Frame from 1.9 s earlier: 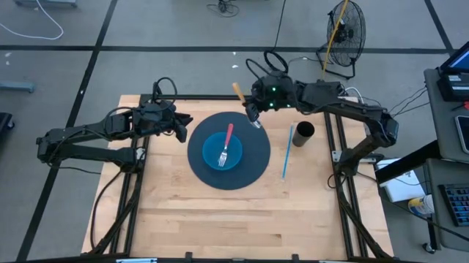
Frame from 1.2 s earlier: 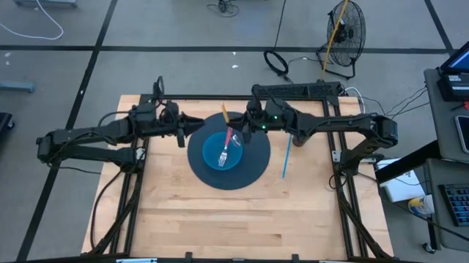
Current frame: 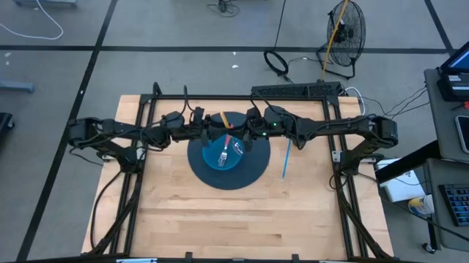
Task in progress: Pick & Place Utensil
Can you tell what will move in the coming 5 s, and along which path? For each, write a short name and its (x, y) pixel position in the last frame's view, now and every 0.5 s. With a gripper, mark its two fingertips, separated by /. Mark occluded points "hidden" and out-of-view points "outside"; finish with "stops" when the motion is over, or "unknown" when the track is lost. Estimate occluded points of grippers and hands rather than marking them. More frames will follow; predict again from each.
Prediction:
orange-handled spoon: (232, 134) (231, 135) (229, 135) (229, 134) (229, 136) (225, 139) (218, 139) (220, 142) (222, 144) stops
robot's left gripper: (230, 125)/(230, 129) (232, 126)/(232, 128) (232, 126)/(232, 127) (232, 125)/(232, 125) (232, 128)/(232, 128) (228, 132)/(228, 133) (223, 131)/(224, 132) (224, 134)/(225, 135) (227, 136)/(228, 137) (226, 134)/(228, 137) (225, 133)/(228, 136)
robot's right gripper: (229, 131)/(229, 130) (229, 132)/(229, 131) (229, 132)/(229, 131) (231, 135)/(232, 133) (232, 136)/(234, 131) (245, 137)/(248, 129) (264, 136)/(266, 127) (278, 136)/(280, 128) stops

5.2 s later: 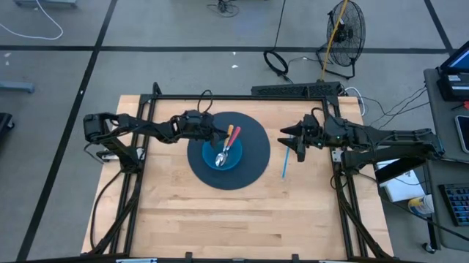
black cup: (303, 134) (303, 134) (303, 134) (303, 134) (303, 134) (303, 134) (303, 134) (297, 133) (291, 132) (270, 136) (257, 140)
robot's left gripper: (227, 133)/(229, 136) (223, 128)/(223, 129) (210, 125)/(210, 126) stops
robot's right gripper: (278, 138)/(281, 130) (287, 140)/(291, 135) (299, 132)/(305, 126) (299, 134)/(305, 128) (299, 134)/(305, 128) (303, 139)/(307, 135) (304, 137)/(305, 136) (305, 137)/(305, 137) (292, 130)/(292, 130) (270, 136)/(270, 136) (258, 141)/(258, 141)

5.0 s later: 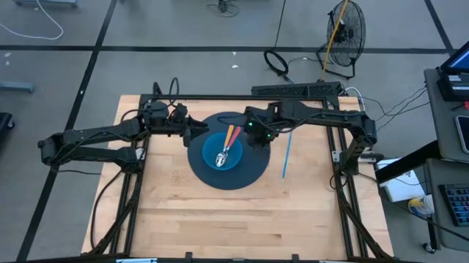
black cup: (257, 140) (254, 144) (254, 147) (254, 148) stops
robot's right gripper: (258, 141)/(258, 141) (257, 147)/(257, 147) (255, 152)/(255, 151) (255, 153)/(256, 153) (256, 154)/(256, 154) (261, 150)/(261, 150) (260, 153)/(260, 153) (255, 151)/(255, 151) stops

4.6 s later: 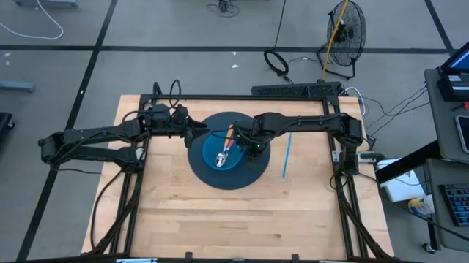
robot's right gripper: (253, 153)/(253, 153) (254, 153)/(254, 153) (253, 154)/(253, 154) (253, 155)/(254, 152) (252, 152)/(253, 150) (251, 153)/(252, 149) (251, 156)/(252, 151) (251, 155)/(253, 149) (251, 152)/(253, 146) (250, 143)/(252, 137) (279, 116)/(283, 112)

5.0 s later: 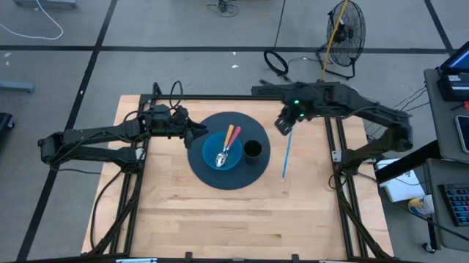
blue straw: (287, 152) (287, 152) (287, 152) (287, 152) (287, 152) (289, 152) (297, 155) (298, 156) (297, 153) (291, 138) (285, 123)
robot's right gripper: (279, 116)/(283, 112) (298, 125)/(304, 122) (290, 135)/(296, 135) (287, 130)/(292, 130) (288, 132)/(293, 132) (288, 136)/(293, 135) (292, 140)/(292, 140) (291, 140)/(291, 140) (289, 133)/(289, 133) (288, 121)/(288, 121) (285, 104)/(285, 104)

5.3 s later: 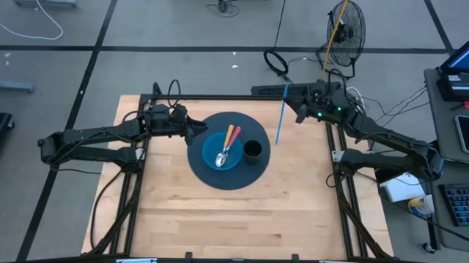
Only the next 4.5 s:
blue straw: (281, 115) (271, 117) (260, 125) (253, 133) (254, 137) (256, 139) (255, 139) (256, 139) stops
robot's right gripper: (284, 98)/(284, 98) (279, 98)/(279, 98) (262, 109)/(262, 109) (251, 120)/(251, 120) (253, 124)/(253, 124) (256, 127)/(256, 127) (256, 128)/(256, 127) (255, 130)/(256, 127) (257, 127)/(259, 120) (261, 118)/(263, 109)

